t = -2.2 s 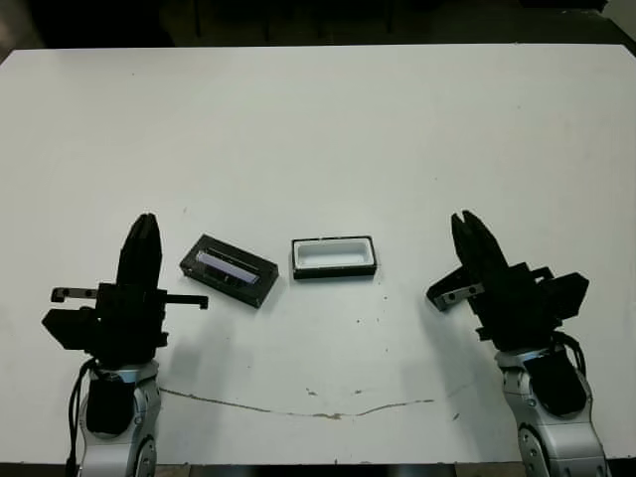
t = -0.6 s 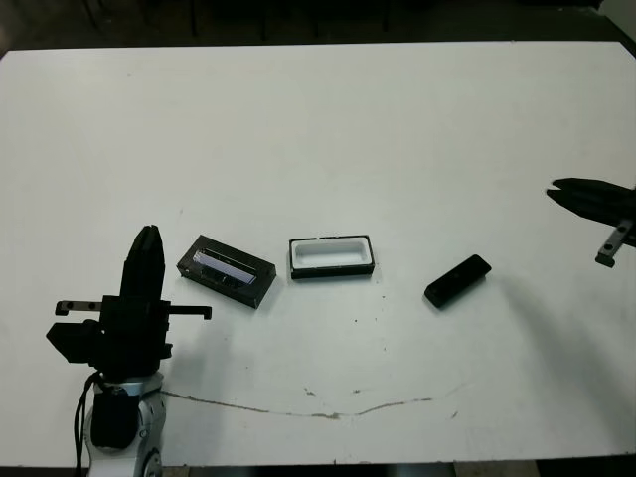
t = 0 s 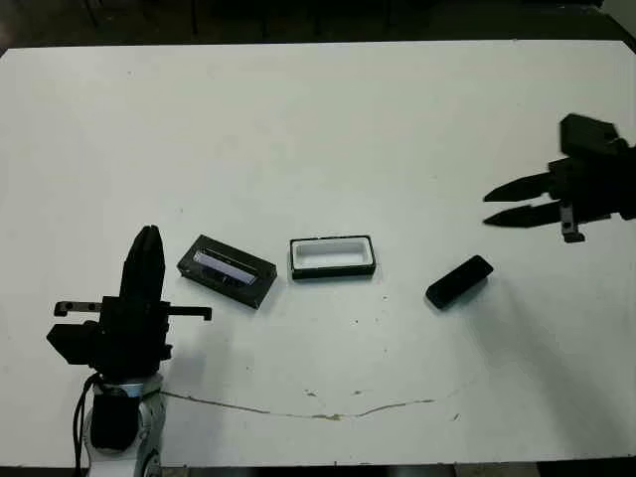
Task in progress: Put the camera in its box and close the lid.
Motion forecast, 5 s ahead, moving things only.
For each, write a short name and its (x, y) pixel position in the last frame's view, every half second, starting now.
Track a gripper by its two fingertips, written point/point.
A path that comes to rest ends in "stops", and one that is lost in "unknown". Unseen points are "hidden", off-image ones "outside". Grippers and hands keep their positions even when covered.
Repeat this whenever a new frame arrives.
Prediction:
small black camera: (459, 281) (459, 281) (459, 281) (459, 281) (459, 281) (458, 279) (463, 280) (456, 244) (441, 206) (409, 198) (387, 202)
right gripper: (482, 222)/(483, 200) (490, 256)/(466, 206) (495, 284)/(456, 217) (496, 299)/(455, 236) (486, 299)/(449, 238) (471, 284)/(457, 250) (484, 280)/(473, 255) (479, 246)/(472, 225) (464, 213)/(461, 191) (433, 210)/(432, 184) (411, 214)/(412, 186)

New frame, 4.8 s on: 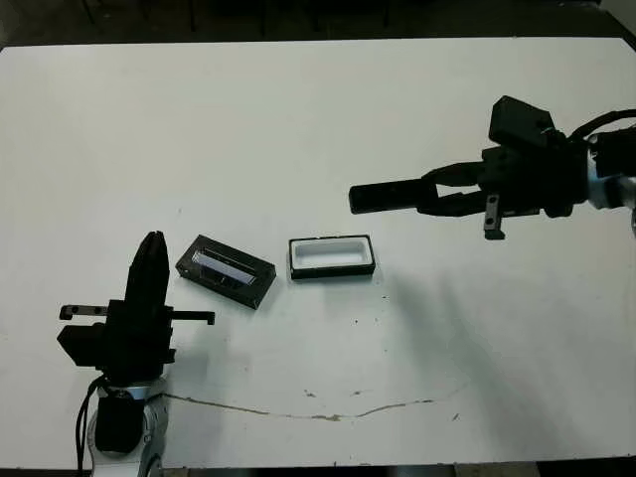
small black camera: (393, 196) (379, 211) (376, 215) (368, 229) (365, 237) (362, 236) (356, 237) (348, 241) (339, 246) (333, 251) (328, 255)
right gripper: (416, 209)/(417, 181) (402, 222)/(403, 193) (400, 223)/(400, 195) (392, 234)/(390, 207) (390, 240)/(386, 213) (387, 241)/(384, 214) (383, 241)/(380, 215) (378, 244)/(373, 220) (372, 247)/(366, 225) (368, 250)/(360, 225) (366, 252)/(355, 221)

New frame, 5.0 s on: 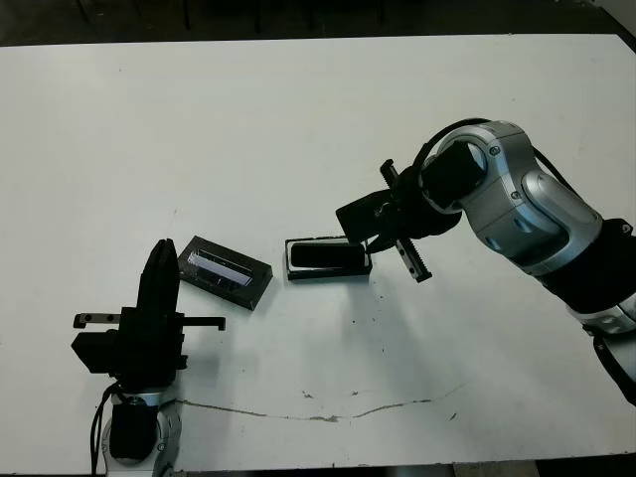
left gripper: (162, 240)/(170, 238) (162, 240)/(170, 238) (161, 238)/(169, 237) (148, 226)/(157, 225) (149, 186)/(159, 194) (193, 128)/(205, 157) (241, 194)/(225, 259) (237, 222)/(215, 292) (221, 240)/(198, 307) (220, 243)/(201, 300) (220, 247)/(203, 294)
right gripper: (366, 252)/(355, 221) (376, 241)/(360, 191) (383, 203)/(371, 126) (394, 183)/(436, 123) (425, 227)/(451, 206) (450, 224)/(459, 216) (459, 226)/(468, 219) (459, 231)/(468, 224) (457, 236)/(465, 229) (454, 240)/(462, 234) (451, 245)/(459, 238)

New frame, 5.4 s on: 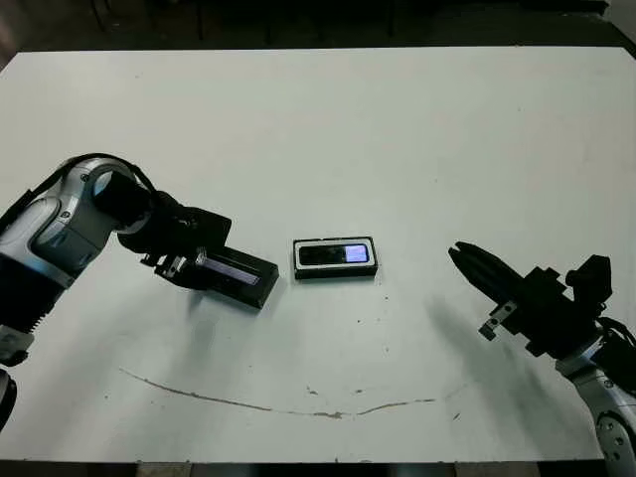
black box lid: (231, 272) (230, 276) (218, 235) (235, 227) (261, 234) (276, 236) (286, 242) (292, 243) (296, 245) (299, 247) (306, 248)
left gripper: (220, 250)/(206, 288) (216, 254)/(204, 294) (201, 234)/(205, 269) (216, 229)/(226, 262) (241, 231)/(251, 264) (256, 233)/(264, 266) (266, 238)/(273, 270) (271, 238)/(278, 271) (274, 239)/(281, 272) (277, 241)/(283, 273) (284, 241)/(290, 274)
right gripper: (448, 249)/(456, 242) (445, 251)/(453, 244) (439, 257)/(447, 250) (436, 260)/(444, 253) stops

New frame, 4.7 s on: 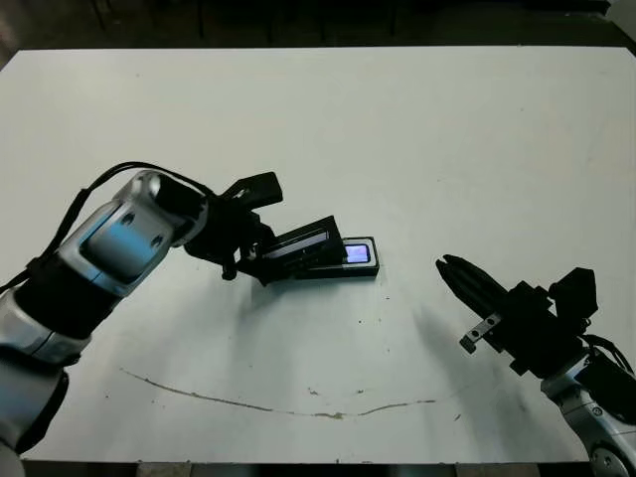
black box lid: (300, 247) (311, 249) (318, 249) (324, 250) (329, 252) stops
left gripper: (278, 241)/(284, 274) (289, 241)/(295, 274) (296, 241)/(302, 274) (302, 242)/(307, 275) (307, 242)/(312, 276) (311, 242)/(315, 276) (315, 242)/(319, 276) (348, 239)/(353, 283) (387, 235)/(392, 299) (392, 232)/(398, 307) (390, 230)/(401, 305)
right gripper: (436, 261)/(444, 255) (435, 260)/(443, 254) (436, 262)/(444, 256) (437, 263)/(445, 257) (437, 263)/(445, 257) (437, 263)/(445, 257) (449, 257)/(457, 251) (468, 249)/(478, 244) (473, 248)/(483, 243) (471, 251)/(481, 246) (469, 256)/(479, 251)

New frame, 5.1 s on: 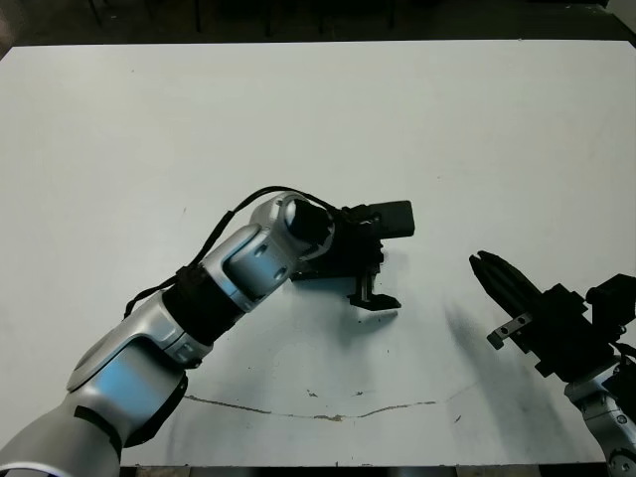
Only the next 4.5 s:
left gripper: (390, 230)/(401, 305) (345, 202)/(362, 273) (299, 175)/(323, 241) (254, 148)/(283, 210) (253, 169)/(286, 217) (276, 189)/(291, 252) (294, 200)/(306, 268) (301, 214)/(310, 281) (298, 223)/(310, 285) (301, 232)/(313, 279)

